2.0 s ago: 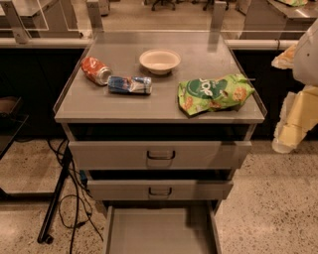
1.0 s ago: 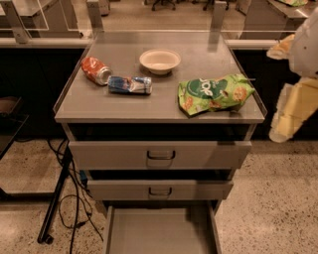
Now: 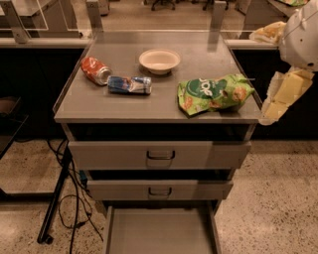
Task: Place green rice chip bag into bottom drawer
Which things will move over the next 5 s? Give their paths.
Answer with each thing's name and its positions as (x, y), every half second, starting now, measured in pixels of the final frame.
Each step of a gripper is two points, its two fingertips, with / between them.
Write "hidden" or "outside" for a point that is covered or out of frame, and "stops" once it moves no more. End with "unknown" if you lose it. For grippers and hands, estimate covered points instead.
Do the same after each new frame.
green rice chip bag: (215, 95) (215, 95) (215, 95) (215, 95) (215, 95) (215, 95) (214, 94) (215, 93) (216, 92) (235, 86) (241, 96)
robot gripper with yellow fingers: (264, 122)/(250, 37) (252, 121)/(241, 43) (240, 119)/(233, 49) (231, 118)/(226, 56) (228, 117)/(226, 63) (225, 113)/(224, 71) (222, 105)/(223, 78) (221, 102)/(223, 78) (223, 98)/(224, 76) (242, 91)/(244, 68) (251, 102)/(253, 77)

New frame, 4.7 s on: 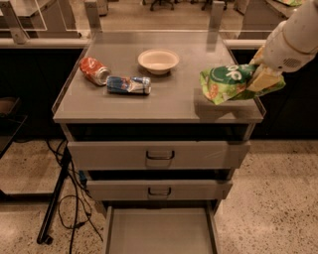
green rice chip bag: (241, 84) (242, 103) (242, 122) (238, 142) (221, 166) (205, 190) (196, 203) (192, 207) (188, 204) (183, 204) (178, 203)
robot gripper with yellow fingers: (248, 88)/(250, 65) (252, 109)/(254, 83) (255, 129)/(258, 102) (252, 150)/(254, 122) (236, 173)/(238, 146) (220, 196)/(222, 170) (209, 210)/(210, 186) (203, 214)/(204, 191) (199, 212)/(201, 189) (194, 210)/(196, 188) (189, 208)/(190, 188)

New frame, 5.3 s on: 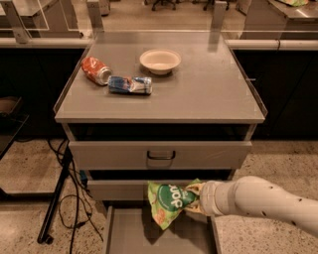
green rice chip bag: (175, 202) (179, 205) (177, 208) (171, 216) (162, 235) (164, 244) (167, 246) (172, 239) (172, 236) (170, 233) (169, 231)
robot gripper with yellow fingers: (185, 207)/(186, 189) (189, 211)/(190, 192) (187, 214)/(188, 195) (181, 222)/(182, 203) (171, 241)/(173, 223) (173, 250)/(174, 232) (176, 252)/(177, 234) (179, 245)/(180, 229) (179, 242)/(181, 227) (178, 239)/(179, 223) (177, 236)/(178, 221)

